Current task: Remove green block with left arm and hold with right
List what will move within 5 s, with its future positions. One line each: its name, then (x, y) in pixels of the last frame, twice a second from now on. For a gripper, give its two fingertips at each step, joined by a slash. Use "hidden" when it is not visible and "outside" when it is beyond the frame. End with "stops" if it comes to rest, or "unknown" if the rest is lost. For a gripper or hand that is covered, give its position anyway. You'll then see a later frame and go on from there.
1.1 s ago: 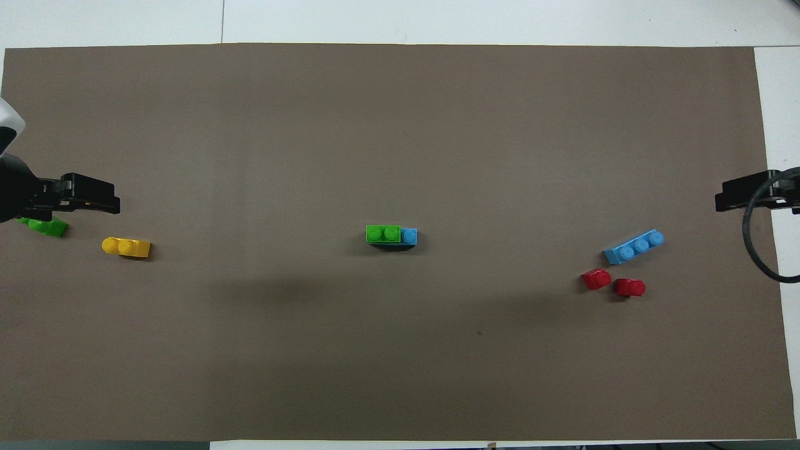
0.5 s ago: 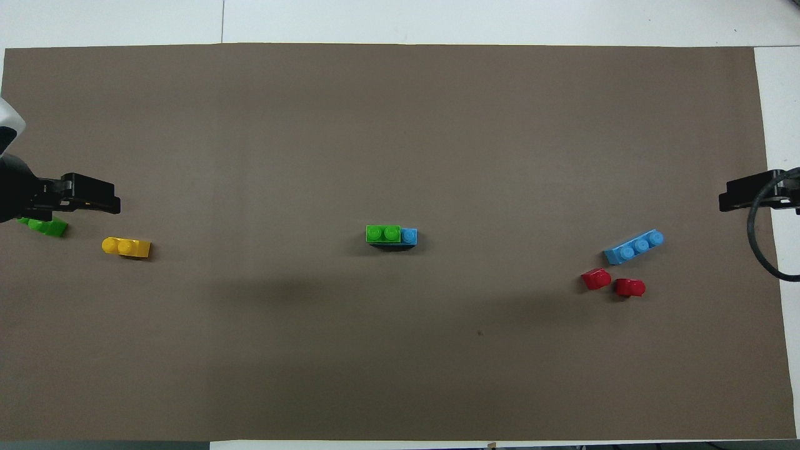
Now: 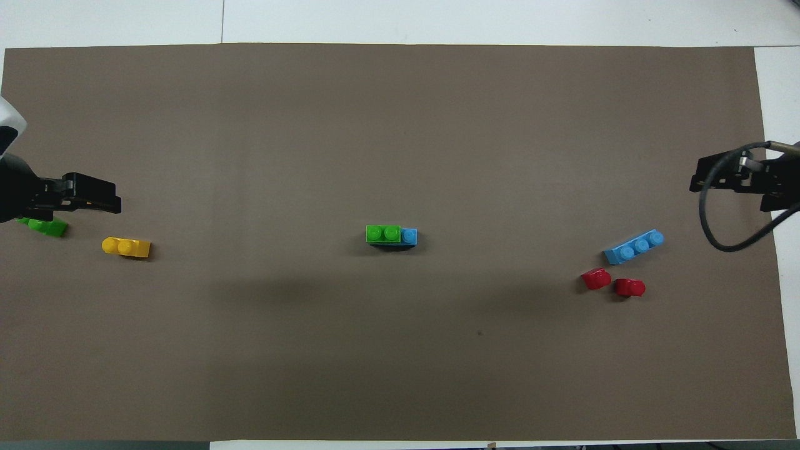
robot's left gripper: (113, 204)/(48, 212) (151, 192)/(90, 217) (225, 187)/(183, 237) (295, 202)/(285, 259) (340, 209)/(344, 261) (358, 217)/(366, 266) (359, 213)/(368, 260) (363, 205)/(372, 251) (366, 205)/(375, 250) (374, 219)/(377, 238) (375, 215)/(377, 232)
robot's right gripper: (763, 202)/(695, 184) (634, 225)/(593, 182) (528, 231)/(511, 179) (473, 231)/(467, 182) (444, 237)/(440, 191) (424, 243)/(422, 199) (413, 247)/(411, 204) (409, 235)/(409, 213) stops

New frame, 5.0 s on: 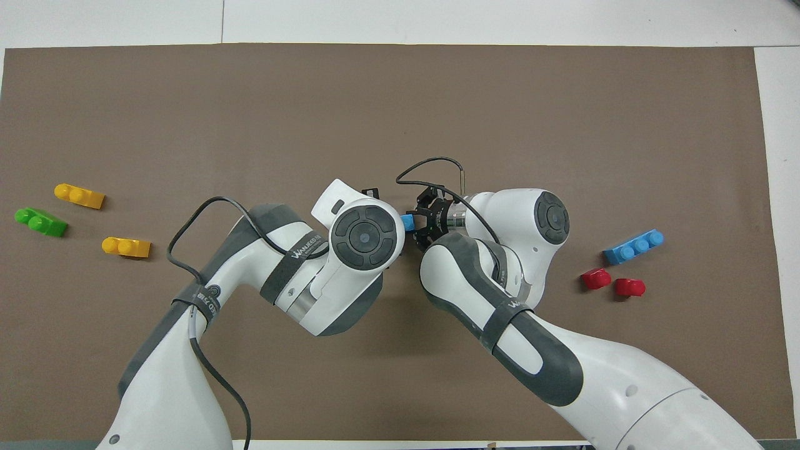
green block: hidden (330, 215) (216, 196) (146, 190) (138, 186) stops
long blue block: (390, 225) (402, 216) (504, 193) (582, 199) (579, 206) stops
robot's left gripper: (375, 216)/(378, 233) (322, 204)/(325, 223) (210, 180)/(206, 200) (136, 178)/(129, 196) (133, 174)/(125, 190) (143, 171)/(136, 185) (146, 162)/(134, 184) (146, 143)/(122, 181) (141, 141)/(112, 177) (105, 160)/(56, 185) (75, 193)/(12, 208)
robot's right gripper: (411, 229)/(411, 213) (420, 221)/(421, 205) (542, 191)/(541, 173) (603, 206)/(601, 189) (594, 210)/(592, 194) (597, 215)/(593, 184) (640, 223)/(619, 178) (726, 224)/(672, 191) (780, 201)/(709, 193) (780, 204)/(710, 197) (786, 197)/(715, 191)

